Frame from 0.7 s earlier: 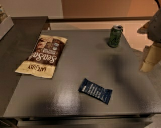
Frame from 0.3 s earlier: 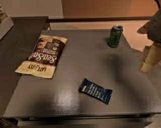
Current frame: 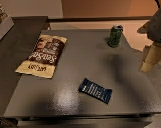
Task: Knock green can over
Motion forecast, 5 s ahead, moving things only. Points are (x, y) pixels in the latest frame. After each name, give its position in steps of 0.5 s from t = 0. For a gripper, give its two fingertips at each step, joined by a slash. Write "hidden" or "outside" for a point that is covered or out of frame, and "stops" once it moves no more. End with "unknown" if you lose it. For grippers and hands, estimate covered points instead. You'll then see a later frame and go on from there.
green soda can: (115, 36) (115, 36) (115, 36) (115, 36) (115, 36) (115, 36) (114, 37) (113, 34) (112, 32) (110, 31) (109, 33)
robot gripper: (143, 70)/(138, 32) (133, 65)/(135, 31) (127, 58)/(134, 28) (123, 49)/(134, 24) (121, 42)/(134, 22) (117, 39)/(128, 24) (108, 40)/(114, 32) (107, 38)/(113, 30) (107, 36)/(111, 29) (107, 35)/(109, 29) (106, 38)/(108, 31)

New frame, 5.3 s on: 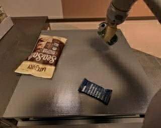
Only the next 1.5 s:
green soda can: (108, 34) (106, 39) (104, 44) (102, 46)
robot gripper: (106, 40)/(107, 32) (105, 46)/(106, 37) (104, 50)/(105, 41) (102, 53)/(103, 44)

